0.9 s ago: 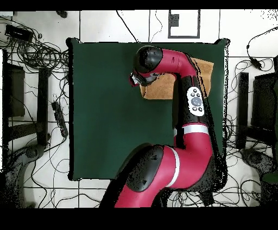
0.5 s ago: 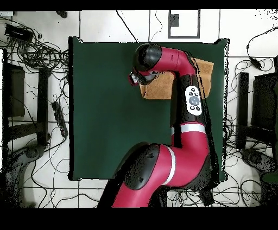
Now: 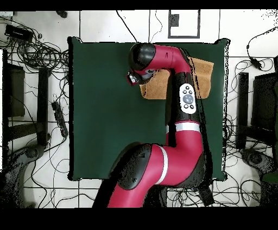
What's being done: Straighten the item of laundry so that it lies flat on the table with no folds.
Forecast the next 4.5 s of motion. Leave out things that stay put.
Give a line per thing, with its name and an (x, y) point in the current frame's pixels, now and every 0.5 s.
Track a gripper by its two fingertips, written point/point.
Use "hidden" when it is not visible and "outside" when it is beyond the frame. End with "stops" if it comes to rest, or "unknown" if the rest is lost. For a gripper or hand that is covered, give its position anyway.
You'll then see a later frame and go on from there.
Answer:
gripper: (134, 85)/(141, 81) (134, 87)/(141, 83) (147, 85)/(154, 81) (150, 87)/(157, 83) (148, 89)/(155, 85) (146, 85)/(153, 81) (142, 77)/(149, 73) (137, 82)/(144, 78) (135, 87)/(142, 83) (138, 84)/(145, 80)

